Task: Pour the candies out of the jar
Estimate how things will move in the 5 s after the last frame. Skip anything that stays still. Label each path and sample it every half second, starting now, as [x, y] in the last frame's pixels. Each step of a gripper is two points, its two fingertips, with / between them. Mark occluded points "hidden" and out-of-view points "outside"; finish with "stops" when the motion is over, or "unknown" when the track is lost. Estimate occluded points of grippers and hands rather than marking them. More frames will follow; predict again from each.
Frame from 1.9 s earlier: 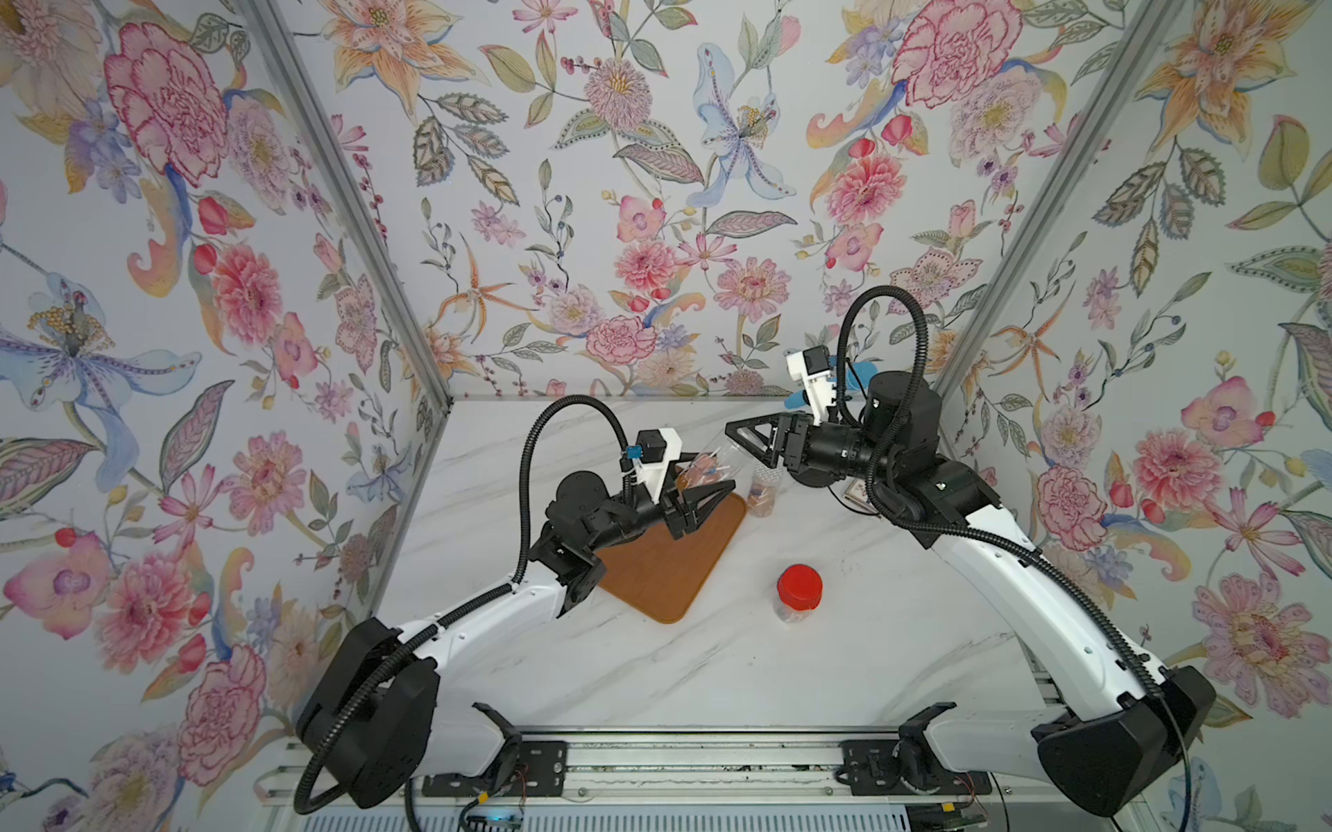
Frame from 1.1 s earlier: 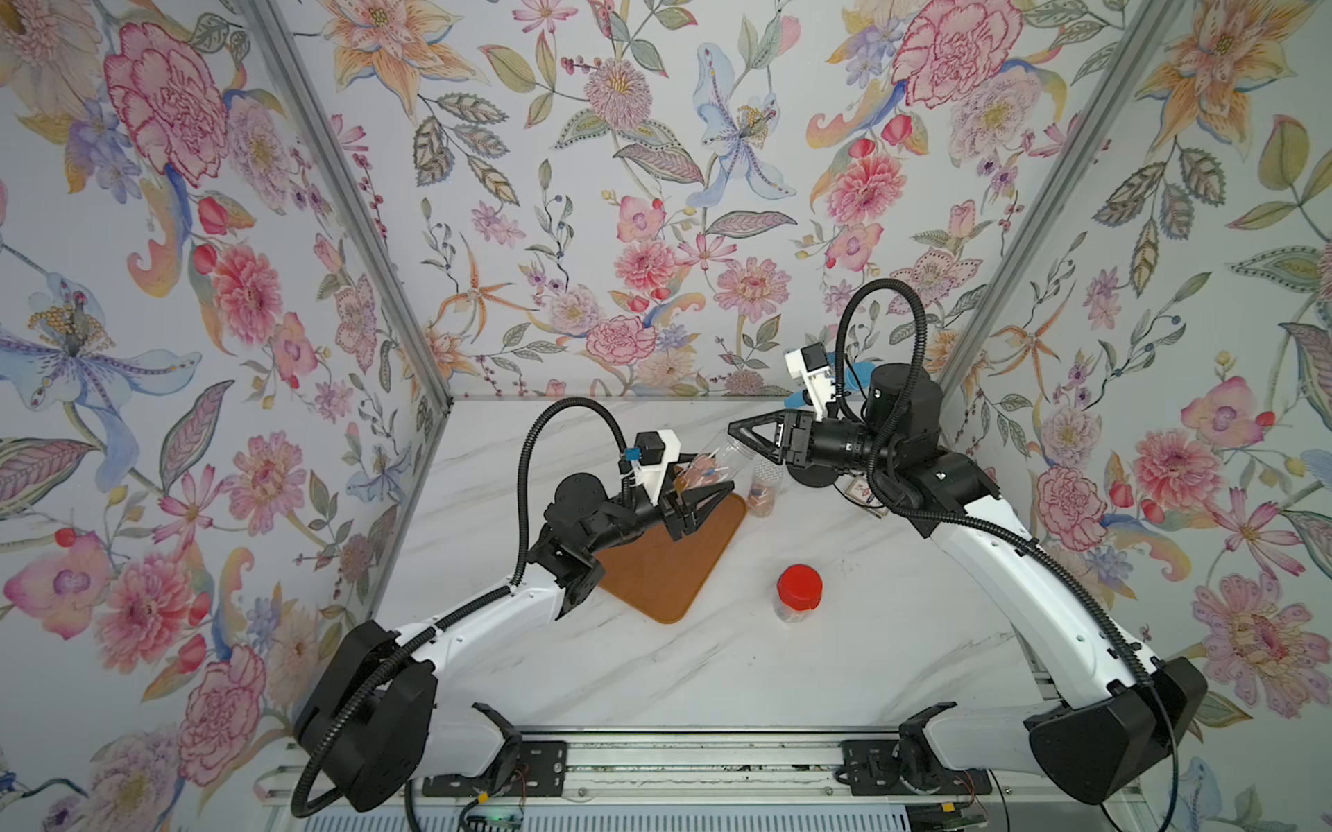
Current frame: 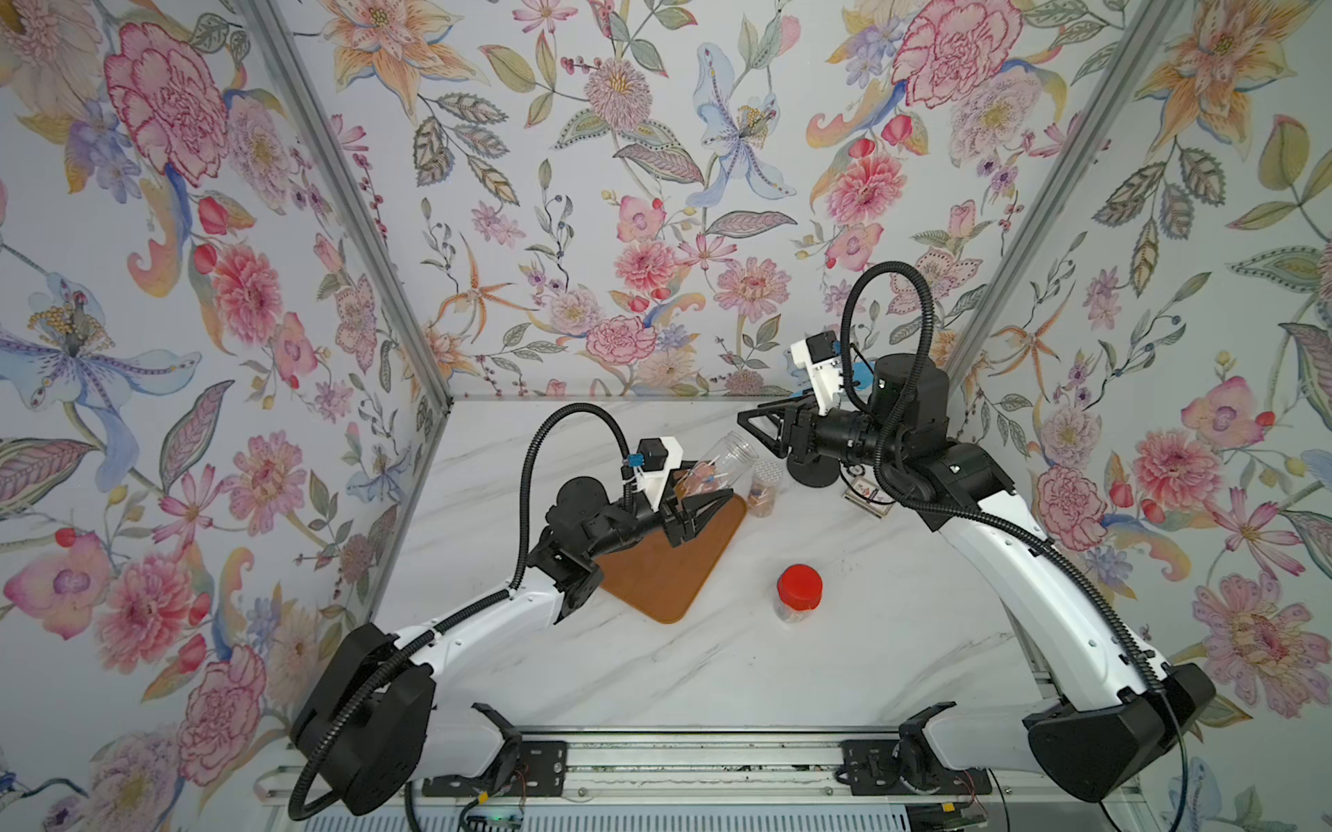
clear plastic jar: [706, 474] [674, 482] [661, 496] [654, 501] [653, 517] [656, 535] [655, 533] [650, 520] [644, 503] [667, 462] [672, 452]
clear round lid: [743, 439] [803, 513] hidden [826, 551] stops
colorful stick candies: [695, 483] [666, 492] [654, 507] [648, 511] [649, 523] [656, 536] [668, 533] stops
robot's left gripper: [713, 465]/[731, 491] [670, 478]/[692, 499] [653, 494]/[677, 511] [646, 499]/[670, 516] [642, 522]/[665, 536] [639, 541]/[661, 556] [630, 542]/[649, 560] [621, 538]/[641, 555] [608, 529]/[628, 548] [655, 457]/[678, 476] [671, 443]/[693, 463]
robot's right gripper: [743, 418]/[760, 410] [796, 498]/[819, 497] [815, 547]/[838, 555] [805, 528]/[846, 543] [844, 492]/[888, 517] [836, 482]/[879, 502] [837, 472]/[882, 490] [831, 468]/[876, 483] [810, 464]/[853, 474] [772, 461]/[799, 458] [730, 434]/[746, 427]

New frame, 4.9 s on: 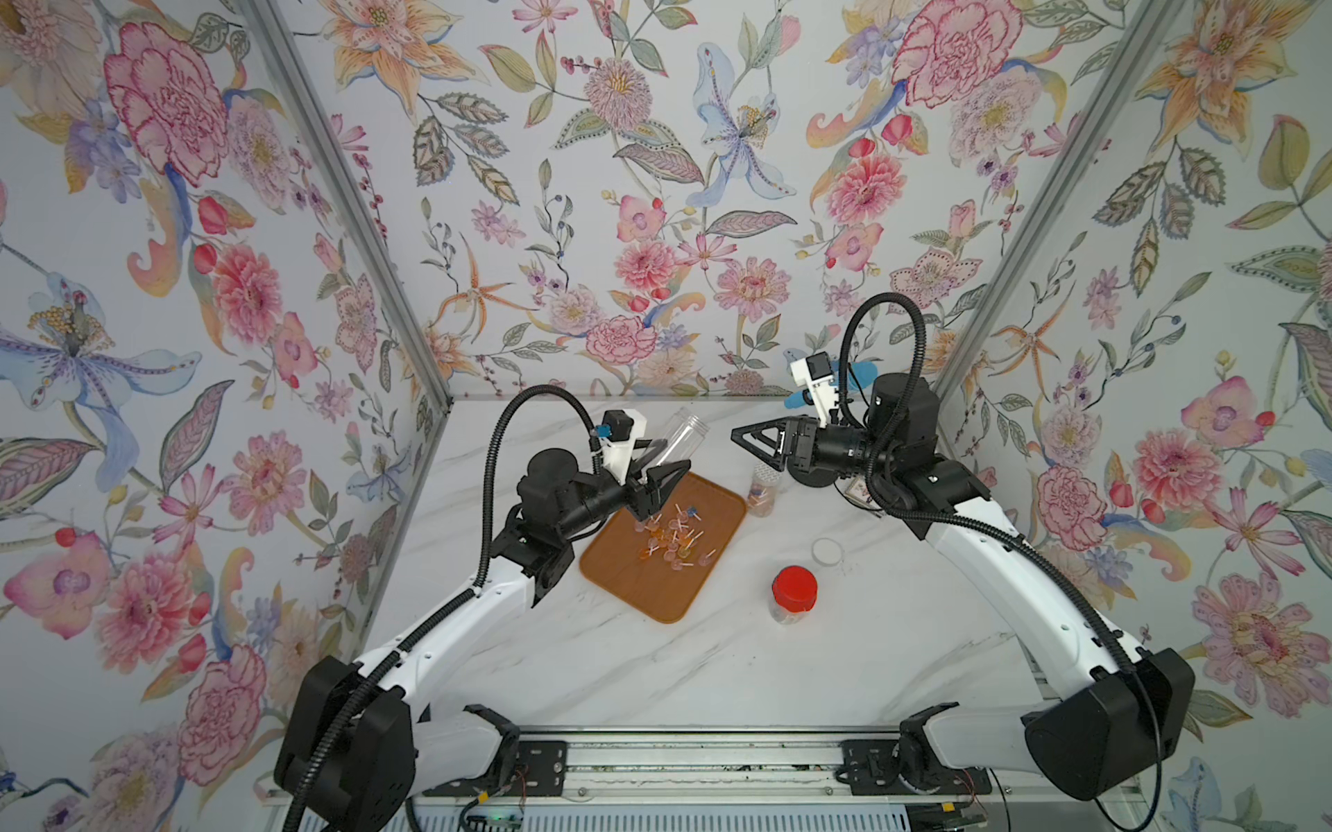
clear plastic jar: [670, 449] [683, 470] [685, 474] [743, 479] [810, 492] [838, 494] [837, 485] hidden [837, 485] stops
robot's left gripper: [667, 444]/[689, 464] [686, 460]/[705, 482] [691, 465]/[709, 489] [665, 452]/[705, 490] [625, 450]/[676, 474] [609, 454]/[661, 466] [607, 464]/[658, 476] [610, 478]/[660, 488] [620, 493]/[668, 503] stops
robot's right gripper: [737, 437]/[754, 430] [700, 448]/[711, 444] [700, 451]/[707, 449] [736, 450]/[745, 450] [838, 467]/[863, 474] [847, 480]/[873, 486] [823, 476]/[859, 482] [799, 476]/[852, 479] [764, 581]/[817, 582] [770, 578]/[813, 584] [770, 576]/[806, 581]

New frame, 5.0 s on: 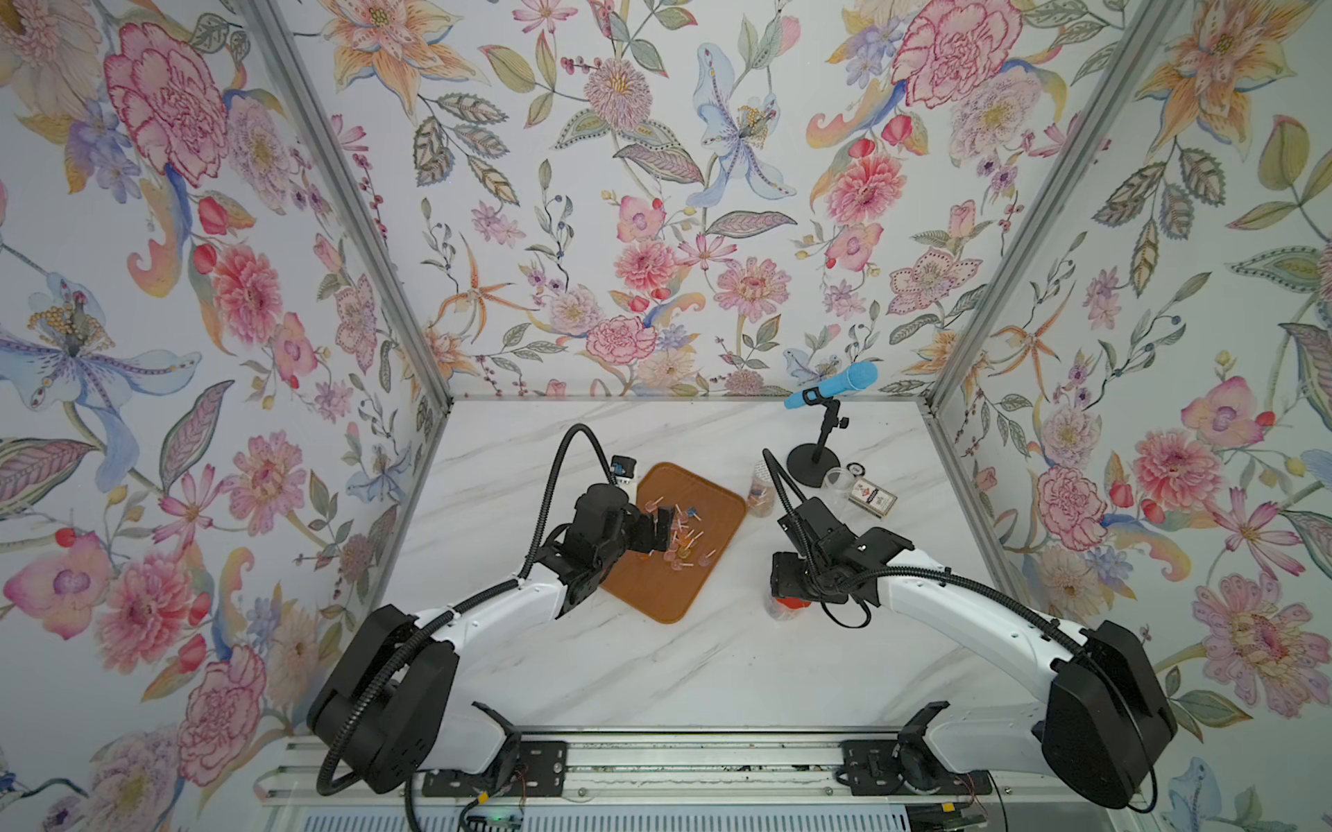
wide clear candy jar: [785, 599] [766, 553] [726, 487] [708, 503] [706, 503] [704, 502] [690, 486] [683, 488] [678, 490] stops
red lid: [793, 589] [776, 543] [745, 470] [724, 483] [724, 483] [721, 481] [705, 464] [698, 465] [691, 466] stops
robot's left gripper: [624, 501]/[674, 511] [628, 492]/[676, 507] [655, 480]/[696, 514] [687, 471]/[722, 516] [697, 474]/[726, 516] [706, 481]/[727, 510] [690, 468]/[714, 492] [683, 471]/[708, 489] [678, 477]/[703, 494] [676, 480]/[702, 498] [672, 487]/[698, 505]
robot's right gripper: [770, 576]/[806, 581] [757, 533]/[790, 535] [727, 463]/[756, 462] [707, 479]/[734, 476] [705, 482]/[731, 478] [704, 480]/[730, 476] [703, 459]/[743, 453] [699, 451]/[736, 444] [674, 454]/[705, 443] [671, 455]/[697, 449] [668, 461]/[695, 454]

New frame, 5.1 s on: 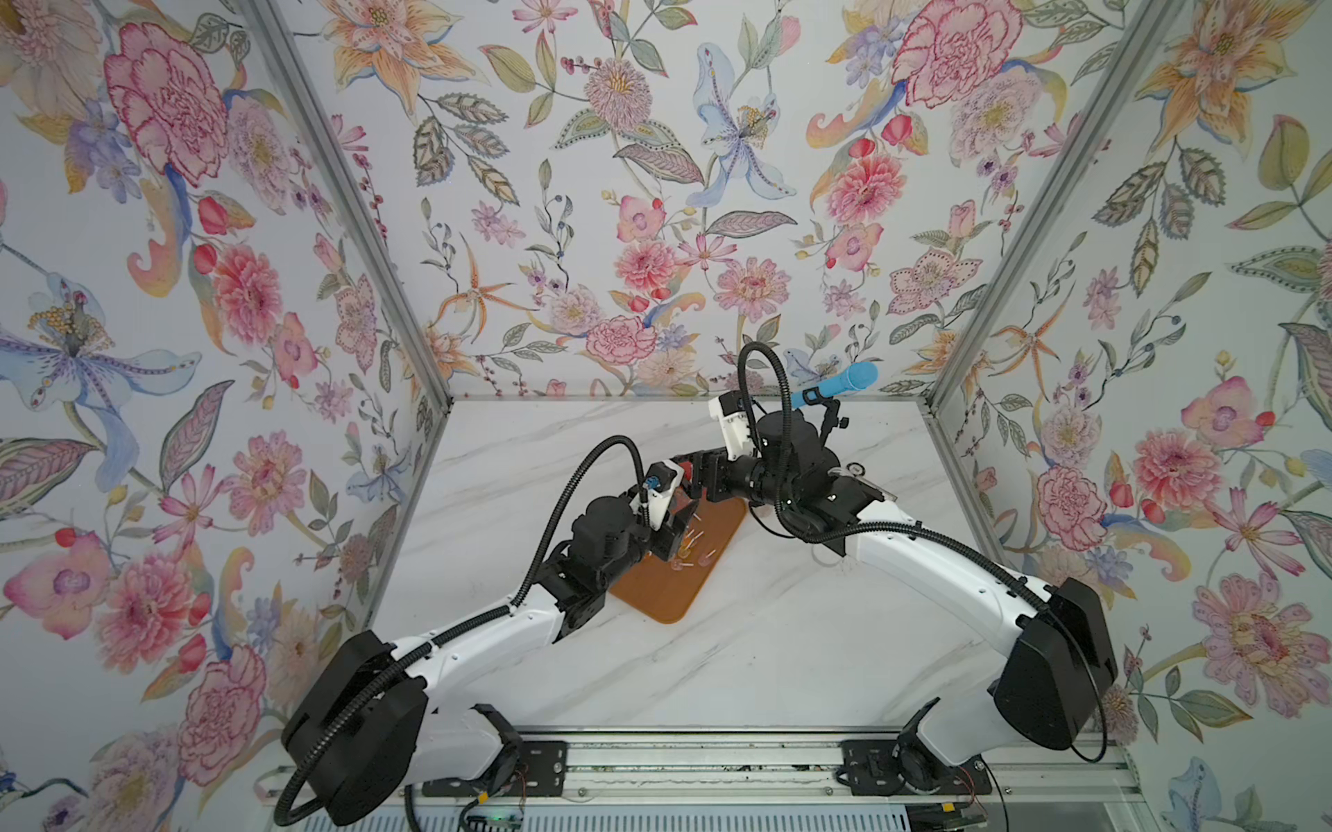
robot's left gripper: [671, 485]/[697, 503] [673, 482]/[699, 500] [696, 483]/[717, 508] [702, 488]/[721, 513] [676, 479]/[702, 500] [673, 480]/[699, 501] [671, 479]/[697, 500] [675, 482]/[700, 504] [696, 493]/[715, 520] [667, 481]/[691, 503] [669, 486]/[695, 507]
robot's right gripper: [667, 462]/[695, 456] [667, 461]/[691, 455] [684, 474]/[699, 455] [689, 479]/[701, 454] [677, 459]/[710, 444] [668, 453]/[700, 443] [665, 458]/[695, 449] [670, 465]/[689, 453] [691, 486]/[697, 464] [700, 448]/[729, 437] [669, 458]/[702, 448]

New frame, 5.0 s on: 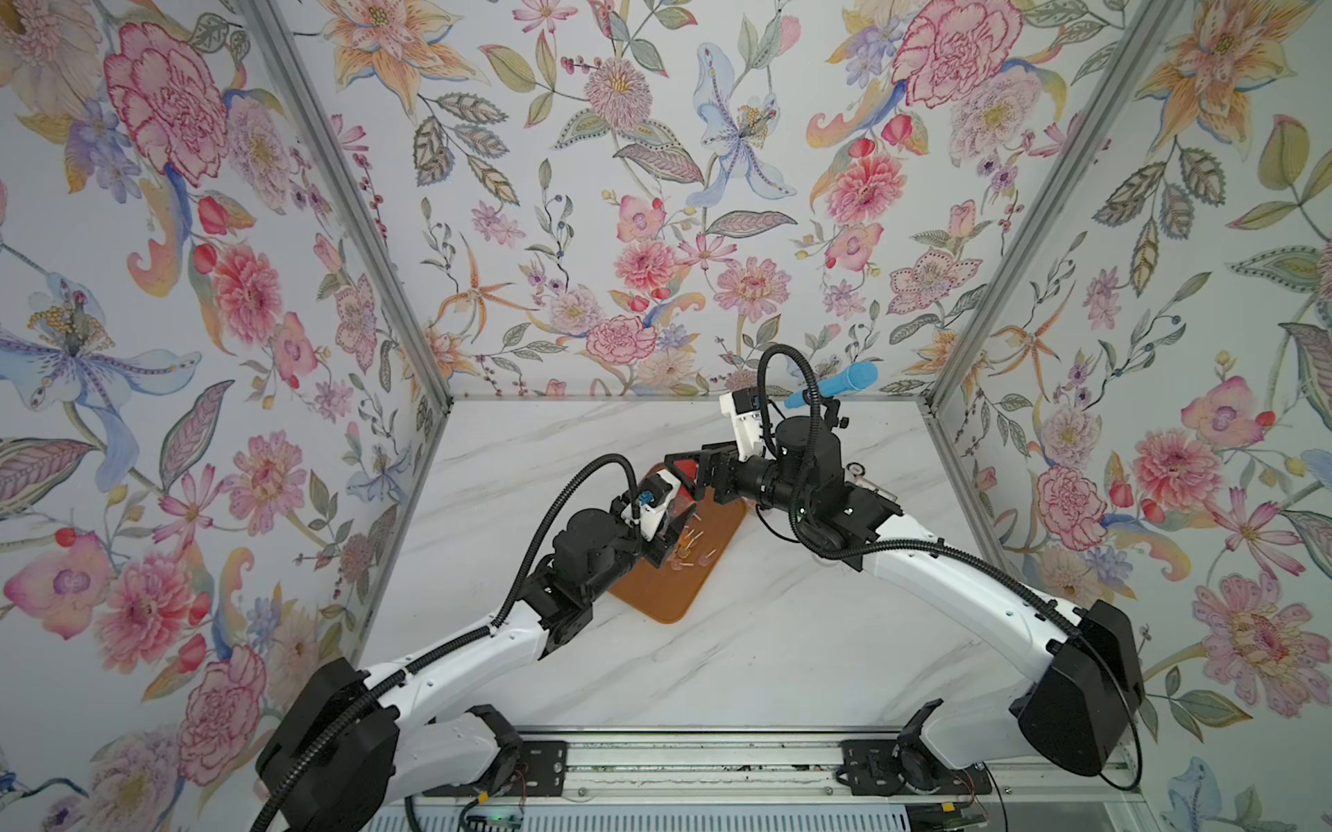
red lid: [685, 476] [681, 478] [687, 480] [686, 477] [685, 474] [684, 474] [683, 478] [699, 485] [708, 493] [683, 472] [684, 475]
robot's left gripper: [669, 486]/[695, 507] [668, 486]/[693, 507] [673, 486]/[698, 509] [695, 498]/[714, 526] [674, 480]/[698, 504] [670, 484]/[695, 506] [669, 484]/[695, 506] [683, 490]/[705, 516] [694, 495]/[713, 524] [665, 480]/[691, 502] [667, 482]/[693, 504]
robot's right gripper: [669, 458]/[702, 448] [666, 460]/[689, 453] [667, 467]/[684, 454] [686, 491]/[694, 464] [699, 448]/[726, 435] [659, 465]/[692, 453] [666, 459]/[689, 450] [676, 479]/[687, 459] [685, 489]/[698, 457] [692, 452]/[720, 436] [668, 460]/[695, 451]

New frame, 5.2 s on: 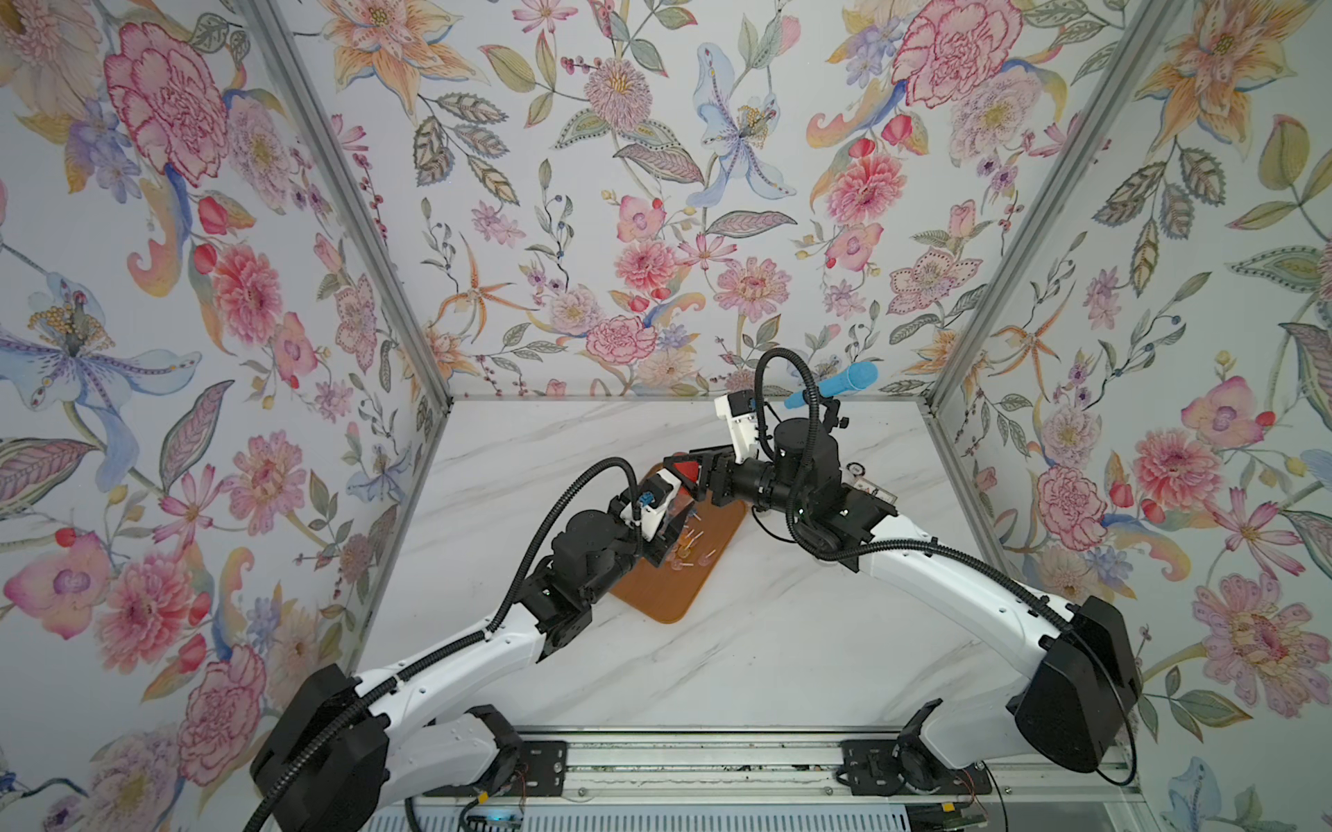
red lid: [683, 476] [698, 483] [708, 488] [701, 481] [693, 475] [689, 471] [702, 477] [714, 483] hidden hidden hidden
robot's left gripper: [667, 483]/[693, 505] [677, 486]/[700, 511] [696, 494]/[715, 522] [672, 476]/[697, 499] [670, 479]/[696, 501] [671, 480]/[696, 503] [698, 497]/[716, 527] [695, 496]/[714, 527] [675, 504]/[697, 531] [653, 514]/[678, 535] [646, 510]/[672, 530]
robot's right gripper: [668, 460]/[690, 453] [677, 473]/[689, 458] [694, 489]/[699, 464] [695, 454]/[725, 437] [667, 462]/[694, 450] [670, 463]/[689, 451] [695, 491]/[697, 465] [698, 486]/[698, 463] [723, 477]/[735, 460] [767, 564]/[793, 560] [819, 580]/[848, 589]

